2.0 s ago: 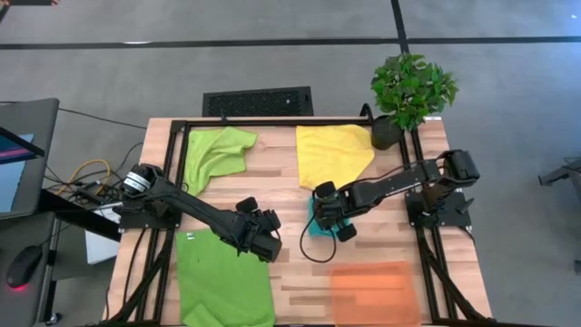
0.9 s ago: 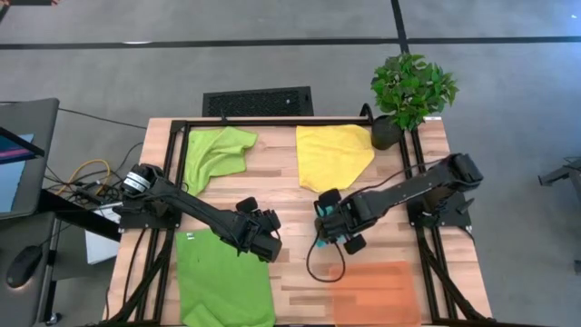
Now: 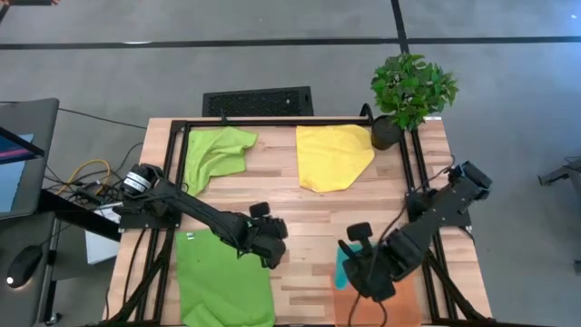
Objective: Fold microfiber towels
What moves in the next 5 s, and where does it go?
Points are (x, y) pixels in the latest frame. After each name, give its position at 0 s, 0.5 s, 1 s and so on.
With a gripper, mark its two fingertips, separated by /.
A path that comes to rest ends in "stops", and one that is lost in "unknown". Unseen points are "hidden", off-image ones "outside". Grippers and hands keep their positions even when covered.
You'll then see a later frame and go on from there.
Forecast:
teal folded towel: (355, 267) (365, 291) (360, 293) stops
robot's left gripper: (278, 228)/(280, 239) (290, 237)/(291, 248) (290, 237)/(291, 248) (290, 237)/(290, 248) (290, 237)/(290, 248) (289, 237)/(290, 248) (288, 237)/(288, 248) (280, 217)/(283, 228) (288, 190)/(290, 200) (305, 179)/(306, 188) (305, 180)/(306, 189)
robot's right gripper: (358, 264)/(358, 264) (366, 287)/(366, 287) (359, 290)/(359, 289) (357, 291)/(355, 286) (361, 293)/(356, 280) (350, 288)/(344, 275) (350, 291)/(345, 279) (345, 252)/(344, 239) (349, 213)/(350, 202) (357, 208)/(358, 196) (357, 207)/(358, 196)

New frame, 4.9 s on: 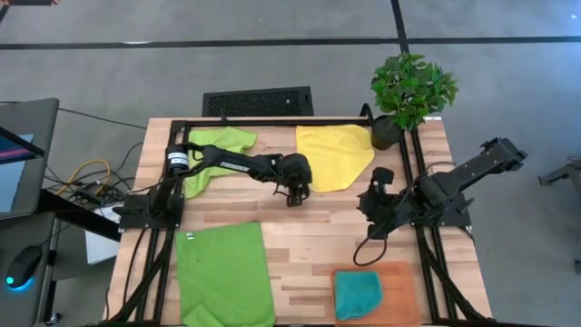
yellow towel: (332, 156) (332, 156) (330, 159) (327, 162) (327, 164) (327, 165) (327, 165) (327, 165) (327, 167) (328, 169) (327, 172)
robot's left gripper: (305, 181)/(305, 190) (303, 188)/(303, 190) (299, 191)/(299, 191) (303, 184)/(303, 184) (314, 180)/(314, 180) (302, 173)/(302, 173) (300, 171)/(300, 171) (304, 172)/(304, 172) (303, 164)/(303, 164) (300, 156)/(300, 156) (297, 153)/(297, 153)
robot's right gripper: (358, 207)/(359, 196) (357, 207)/(358, 195) (347, 216)/(346, 205) (338, 202)/(339, 192) (330, 196)/(332, 187) (332, 196)/(335, 187) (338, 195)/(342, 186) (334, 189)/(339, 181) (335, 191)/(341, 183) (336, 191)/(342, 183) (336, 202)/(341, 193)

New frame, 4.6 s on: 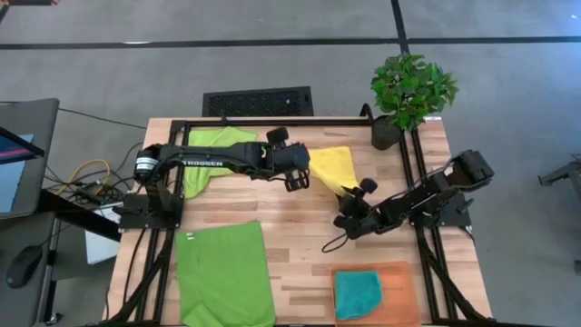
yellow towel: (328, 170) (327, 173) (327, 176) (327, 177) (326, 177) (325, 179) (318, 177) (313, 185) (314, 191) (313, 186) (312, 183)
robot's left gripper: (299, 155)/(299, 155) (297, 152)/(297, 152) (299, 152)/(299, 152) (300, 154)/(300, 154) (300, 154)/(300, 154) (298, 156)/(298, 156) (282, 171)/(282, 171) (270, 203)/(270, 203) (277, 207)/(277, 207) (277, 189)/(277, 189) (275, 175)/(275, 175)
robot's right gripper: (336, 194)/(341, 186) (337, 206)/(340, 197) (335, 217)/(337, 208) (328, 210)/(330, 200) (326, 208)/(327, 199) (327, 209)/(327, 209) (335, 204)/(335, 204) (348, 205)/(348, 205) (352, 202)/(352, 202) (354, 181)/(354, 181) (354, 172)/(354, 172)

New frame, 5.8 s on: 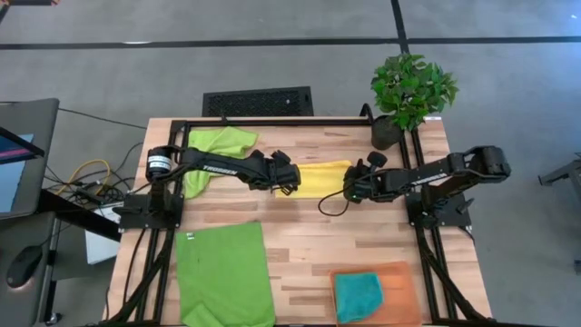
yellow towel: (314, 180) (315, 179) (316, 179) (316, 179) (316, 179) (316, 179) (316, 179) (318, 179) (326, 179) (315, 182) (303, 184)
robot's left gripper: (277, 168)/(277, 168) (273, 163)/(279, 169) (280, 188)/(280, 196) (284, 193)/(284, 202) (283, 191)/(284, 199) (283, 185)/(284, 194) (283, 187)/(284, 195) (284, 187)/(284, 187) (303, 185)/(303, 185) (287, 184)/(287, 184) (268, 187)/(268, 187)
robot's right gripper: (355, 169)/(357, 167) (353, 172)/(358, 163) (342, 188)/(348, 176) (343, 201)/(347, 188) (343, 202)/(346, 188) (343, 202)/(346, 188) (343, 202)/(346, 188) (345, 202)/(349, 188) (348, 201)/(352, 187) (352, 188)/(358, 177) (350, 190)/(355, 178)

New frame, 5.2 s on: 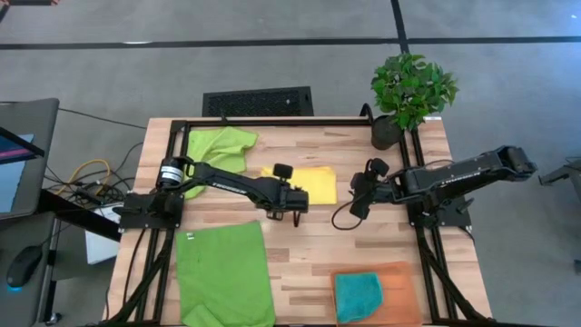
yellow towel: (299, 185) (301, 187) (304, 189) (307, 190) (315, 190) (322, 190) (327, 193) (333, 195) (335, 196) stops
robot's left gripper: (283, 187)/(283, 187) (302, 189)/(302, 189) (280, 195)/(280, 195) (279, 195)/(279, 195) (304, 197)/(304, 197) (321, 193)/(321, 193) (321, 192)/(321, 192) (328, 193)/(327, 193) (329, 190)/(329, 195) (334, 184)/(334, 196) (335, 187)/(333, 198)
robot's right gripper: (349, 191)/(354, 179) (349, 194)/(354, 182) (345, 195)/(349, 183) (339, 199)/(342, 187) (338, 200)/(341, 188) (338, 200)/(341, 188) (337, 202)/(340, 190) (343, 206)/(346, 193) (344, 208)/(346, 194) (344, 208)/(346, 194) (344, 212)/(345, 199)

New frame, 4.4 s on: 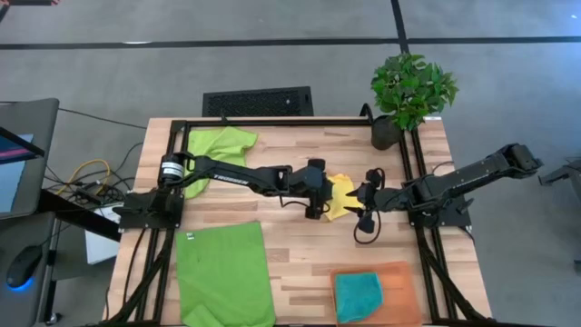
robot's left gripper: (334, 185)/(333, 197) (336, 187)/(334, 198) (332, 182)/(331, 193) (317, 190)/(316, 201) (318, 193)/(316, 204) (325, 195)/(323, 206) (323, 195)/(324, 206) (323, 195)/(323, 206) (321, 196)/(321, 207) (322, 199)/(320, 210) (324, 208)/(320, 219)
robot's right gripper: (344, 208)/(346, 194) (343, 211)/(345, 197) (344, 216)/(345, 202) (345, 216)/(346, 203) (341, 205)/(344, 193) (339, 207)/(341, 194) (341, 203)/(344, 191) (344, 194)/(347, 182) (346, 186)/(352, 174) (346, 188)/(351, 176) (346, 192)/(351, 180)

